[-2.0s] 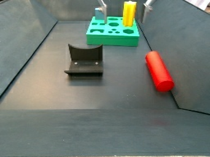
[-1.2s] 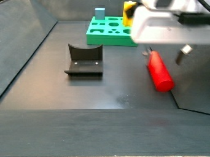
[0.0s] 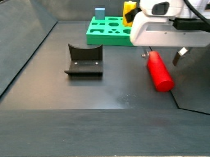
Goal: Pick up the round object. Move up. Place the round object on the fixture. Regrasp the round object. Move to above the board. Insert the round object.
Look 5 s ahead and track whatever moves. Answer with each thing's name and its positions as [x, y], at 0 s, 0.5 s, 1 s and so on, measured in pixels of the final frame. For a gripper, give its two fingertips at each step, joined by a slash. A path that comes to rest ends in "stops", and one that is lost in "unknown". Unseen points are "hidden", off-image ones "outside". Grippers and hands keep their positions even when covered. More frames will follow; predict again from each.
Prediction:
red cylinder: [159, 71] [159, 71] [158, 71] [155, 72] [152, 72] [152, 70] [154, 64] [156, 54] [160, 43] [164, 31] [167, 17]
gripper: [146, 64]/[171, 64] [136, 62]/[160, 62] [138, 69]/[162, 69] [137, 76]/[161, 76] [144, 76]/[155, 76] [144, 75]/[154, 74] [146, 69]/[157, 69] [147, 59]/[159, 59] [150, 49]/[162, 50] [153, 38]/[167, 39] [155, 25]/[169, 25]

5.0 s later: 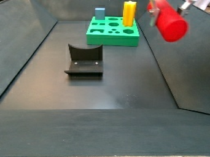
red cylinder: [167, 17] [151, 16] [138, 15] [128, 14] [117, 13] [107, 12] [97, 12] [89, 13] [85, 22] [86, 40] [85, 45]
gripper: [155, 25]/[169, 25] [141, 23]/[154, 25] [129, 23]/[142, 24] [117, 22]/[129, 24] [107, 16]/[120, 17] [98, 14]/[111, 14] [89, 14]/[102, 14] [81, 14]/[93, 14] [80, 24]/[92, 24] [80, 45]/[90, 44] [79, 52]/[90, 52]

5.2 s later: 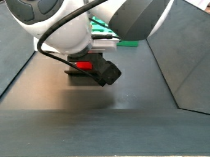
gripper: [79, 52]/[89, 52] [70, 43]/[94, 44] [67, 26]/[94, 26] [64, 3]/[92, 1] outside outside outside outside outside outside [71, 21]/[97, 19]

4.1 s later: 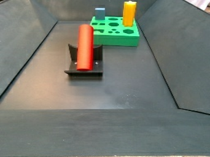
red cylinder: [85, 47] [85, 47] [85, 47] [85, 47] [86, 32] [87, 14] [86, 2] hidden hidden hidden hidden
gripper: outside [69, 2]/[97, 0] [72, 25]/[97, 24] [78, 39]/[92, 38] [81, 26]/[92, 25] [80, 4]/[92, 3] outside outside outside outside outside

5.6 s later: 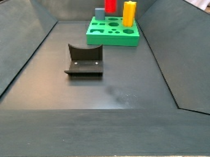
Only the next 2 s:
red cylinder: [111, 0] [112, 5] [113, 7] [115, 11] [116, 14]
gripper: outside outside outside [113, 0]/[120, 1] [111, 9]/[118, 10]

